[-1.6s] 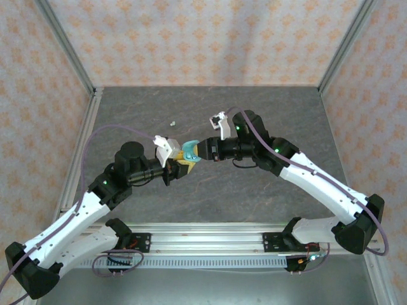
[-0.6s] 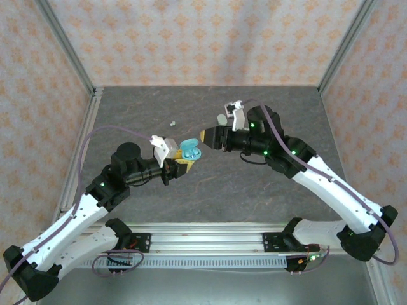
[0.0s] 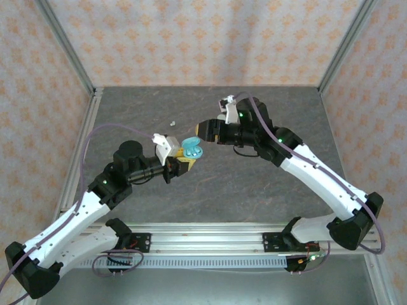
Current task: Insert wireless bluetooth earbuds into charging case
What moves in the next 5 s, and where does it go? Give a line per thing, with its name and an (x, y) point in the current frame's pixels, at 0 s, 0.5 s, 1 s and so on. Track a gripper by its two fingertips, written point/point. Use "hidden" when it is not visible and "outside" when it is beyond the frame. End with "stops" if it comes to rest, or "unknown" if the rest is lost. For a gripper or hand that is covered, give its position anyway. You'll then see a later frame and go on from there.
blue earbud charging case: (192, 148) (193, 148) (194, 148) (194, 147) (193, 143) (200, 146) (189, 152) (157, 159) hidden hidden hidden
robot's left gripper: (190, 153)/(193, 158) (191, 152)/(194, 158) (191, 150)/(195, 155) (191, 148)/(195, 153) (192, 144)/(196, 149) (178, 137)/(196, 154) (152, 147)/(176, 157) (131, 154)/(158, 158) (119, 160)/(146, 161) (122, 160)/(149, 161) (143, 153)/(168, 156)
robot's right gripper: (196, 132)/(206, 131) (196, 138)/(205, 136) (201, 144)/(211, 142) (197, 143)/(205, 144) (193, 141)/(196, 142) (202, 138)/(204, 139) (199, 155)/(202, 156) (148, 155)/(152, 155) (141, 160)/(147, 160) (148, 158)/(157, 157) (189, 120)/(200, 120)

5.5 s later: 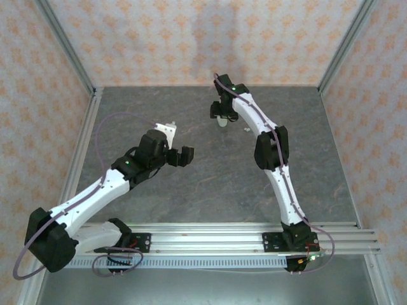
mint green earbud charging case: (222, 120) (222, 124) (221, 128) (219, 151) (217, 174) (215, 175) hidden (211, 164) (211, 165) (209, 166) (205, 169)
robot's left gripper: (169, 141)/(191, 148) (170, 137)/(191, 144) (167, 136)/(189, 142) (161, 143)/(183, 150) (154, 150)/(176, 158) (154, 152)/(176, 160) (156, 153)/(177, 164) (165, 157)/(179, 179) (179, 158)/(188, 179) (184, 154)/(193, 170) (198, 162)/(199, 184)
robot's right gripper: (214, 117)/(226, 116) (215, 123)/(225, 121) (217, 126)/(223, 124) (213, 170)/(217, 167) (209, 177)/(220, 170) (208, 180)/(220, 172) (213, 180)/(218, 175) (211, 172)/(215, 166) (214, 172)/(216, 165) (211, 172)/(212, 163) (207, 177)/(207, 168)

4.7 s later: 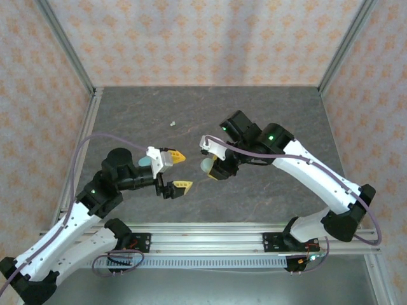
mint green earbud charging case: (208, 166) (204, 170) (203, 170) (203, 170) (204, 170) (202, 167) (196, 155) (194, 143) (195, 137) (199, 134) (203, 134)
robot's left gripper: (186, 158)/(192, 182) (200, 164)/(200, 185) (203, 164)/(203, 181) (204, 163)/(204, 179) (204, 168)/(204, 177) (202, 166)/(203, 175) (194, 151)/(197, 158) (188, 139)/(192, 146) (192, 135)/(196, 141) (198, 132)/(205, 146) (203, 132)/(207, 148)
robot's right gripper: (210, 174)/(211, 165) (208, 178)/(207, 169) (208, 179)/(207, 170) (206, 180)/(206, 171) (206, 180)/(206, 171) (209, 177)/(210, 156) (209, 138)/(221, 131) (196, 136)/(205, 139) (195, 136)/(197, 138) (200, 135)/(200, 136) (206, 134)/(207, 135)

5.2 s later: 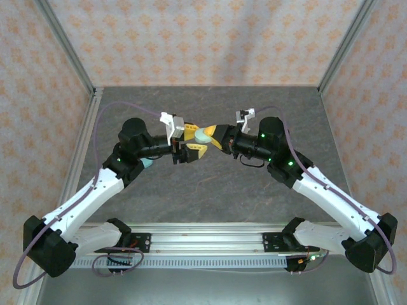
mint green earbud charging case: (203, 135) (203, 135) (203, 135) (202, 138) (202, 143) (201, 147) (199, 153) (198, 156) stops
robot's left gripper: (204, 131)/(207, 146) (207, 135)/(209, 143) (207, 132)/(210, 144) (207, 133)/(209, 141) (207, 132)/(209, 141) (205, 143)/(206, 152) (201, 152)/(201, 162) stops
robot's right gripper: (206, 134)/(207, 136) (207, 135)/(208, 136) (206, 135)/(207, 136) (206, 135)/(207, 136) (206, 134)/(207, 136) (217, 137)/(226, 130) (204, 165)/(209, 148) (203, 165)/(206, 150) (202, 165)/(205, 151) (203, 155)/(207, 147) (207, 142)/(214, 134)

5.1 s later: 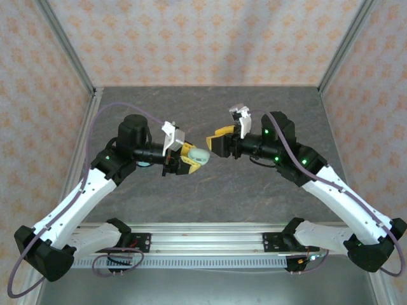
robot's left gripper: (201, 156)/(200, 164) (202, 156)/(201, 165) (202, 157)/(202, 165) (202, 157)/(201, 165) (201, 156)/(201, 165) (201, 157)/(200, 166) (201, 159)/(200, 167) (201, 159)/(200, 167) (197, 149)/(198, 166) (196, 147)/(199, 167) (200, 150)/(203, 172)
robot's right gripper: (207, 142)/(215, 133) (208, 150)/(216, 136) (203, 170)/(209, 151) (203, 167)/(208, 150) (203, 166)/(207, 151) (203, 163)/(208, 148) (202, 155)/(205, 147) (203, 153)/(203, 151) stops

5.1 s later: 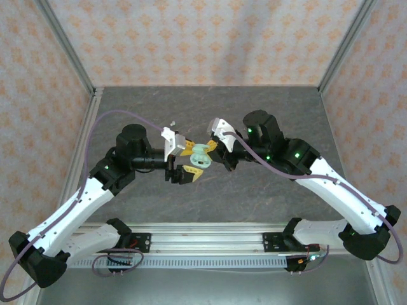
mint green earbud charging case: (201, 156) (201, 156) (201, 156) (201, 156) (196, 152) (188, 154) (187, 152) (186, 150) stops
robot's left gripper: (200, 151)/(203, 171) (203, 157)/(204, 168) (203, 159)/(203, 167) (202, 160)/(203, 168) (197, 156)/(198, 164) (189, 158)/(191, 166) (185, 154)/(188, 162) stops
robot's right gripper: (205, 151)/(205, 150) (205, 151)/(205, 149) (205, 151)/(205, 149) (204, 154)/(207, 142) (206, 139)/(215, 124) (214, 104)/(225, 104) (183, 110)/(191, 111) (173, 117)/(180, 118) (172, 120)/(178, 121) (170, 121)/(175, 122) (172, 123)/(173, 123)

